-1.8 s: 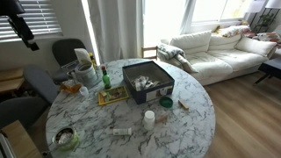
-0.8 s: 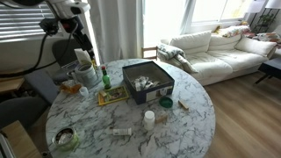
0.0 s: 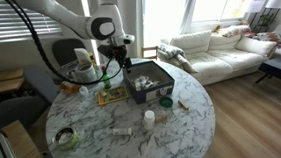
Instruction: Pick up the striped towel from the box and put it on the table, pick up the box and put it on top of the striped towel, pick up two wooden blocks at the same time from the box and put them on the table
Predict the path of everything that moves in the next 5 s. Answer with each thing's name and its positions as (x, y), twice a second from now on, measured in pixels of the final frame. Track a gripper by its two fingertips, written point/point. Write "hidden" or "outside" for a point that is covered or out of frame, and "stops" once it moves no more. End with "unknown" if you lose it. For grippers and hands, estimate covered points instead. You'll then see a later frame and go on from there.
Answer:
grey and white striped towel: (145, 84) (145, 84) (145, 84) (145, 84) (145, 84) (145, 83) (146, 82) (146, 80) (147, 77) (147, 75) (148, 74)
gripper: (129, 73)/(122, 68) (130, 72)/(123, 67) (137, 76)/(130, 71) (143, 84)/(136, 78) (146, 87)/(139, 82) (147, 87)/(143, 83) (147, 82)/(146, 81) (148, 79)/(148, 79) (149, 75)/(148, 75) (150, 72)/(149, 72) (149, 71)/(148, 71)

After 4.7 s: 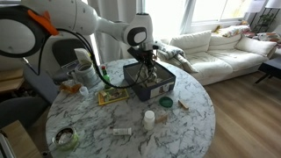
grey and white striped towel: (148, 75) (148, 73) (148, 68) (149, 62) (141, 54) (132, 52) (113, 65) (99, 82) (95, 98) (99, 105) (99, 107)
gripper: (150, 72)/(149, 72) (149, 68)/(148, 67) (151, 53)/(150, 53) (151, 42)/(150, 41) (143, 30)/(142, 29) (130, 19)/(129, 19) (109, 37)/(108, 36) (92, 54)/(91, 53) (93, 77)/(92, 76) (111, 88)/(110, 87) (121, 86)/(114, 82)

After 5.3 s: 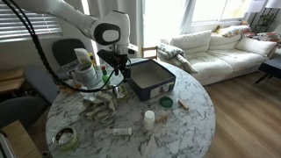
dark blue open box: (149, 79) (149, 79) (149, 79) (151, 78) (152, 77) (153, 77) (151, 81) (146, 84) (139, 87) (129, 90) (123, 93)
light wooden block: hidden hidden hidden hidden hidden hidden hidden hidden hidden (141, 93) (137, 97)
light wooden block: hidden hidden hidden hidden hidden hidden hidden hidden hidden (144, 94) (140, 97)
gripper: (125, 83)/(117, 76) (132, 85)/(128, 77) (137, 87)/(138, 78) (141, 88)/(144, 84) (147, 85)/(148, 85) (153, 83)/(154, 83) (152, 87)/(152, 86) (144, 88)/(144, 88) (138, 94)/(138, 94) (128, 97)/(129, 96) (118, 104)/(119, 104)

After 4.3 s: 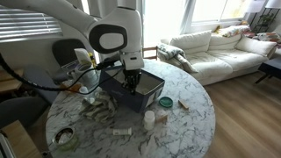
dark blue open box: (132, 88) (126, 92) (120, 95) (115, 98) (114, 101) stops
light wooden block: (144, 92) (139, 95) (134, 99) (130, 102) stops
light wooden block: (146, 92) (142, 96) (137, 99) (133, 102) stops
gripper: (133, 95)/(133, 95) (123, 100)/(124, 100) (112, 110)/(112, 110) (105, 112)/(106, 111) (95, 111)/(103, 105) (105, 99)/(112, 90) (114, 95)/(119, 86) (120, 95)/(122, 86) (134, 100)/(128, 90) (140, 95)/(129, 88) (137, 92)/(124, 86)

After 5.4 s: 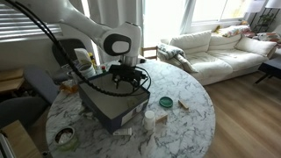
gripper: (133, 92)/(118, 89) (132, 98)/(117, 97) (132, 97)/(118, 97) (136, 97)/(121, 98) (138, 102)/(124, 103) (137, 105)/(126, 106) (136, 106)/(129, 107) (143, 102)/(129, 105) (142, 104)/(129, 108) (141, 105)/(128, 108) (133, 105)/(119, 107)

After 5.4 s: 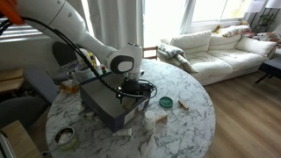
light wooden block: (127, 105) (127, 104) (128, 102) (120, 91) (113, 80) (99, 72) (73, 70) (60, 81) (56, 91) (55, 98) (56, 105)
light wooden block: (130, 105) (131, 104) (132, 103) (124, 92) (117, 81) (104, 72) (78, 70) (65, 82) (61, 91) (60, 99) (61, 105)
gripper: (136, 102)/(122, 103) (137, 105)/(123, 104) (134, 106)/(126, 105) (134, 102)/(126, 101) (126, 86)/(117, 86) (109, 72)/(99, 74) (82, 69)/(71, 70) (55, 84)/(42, 83) (62, 91)/(51, 92) (62, 102)/(51, 103) (66, 108)/(57, 109)

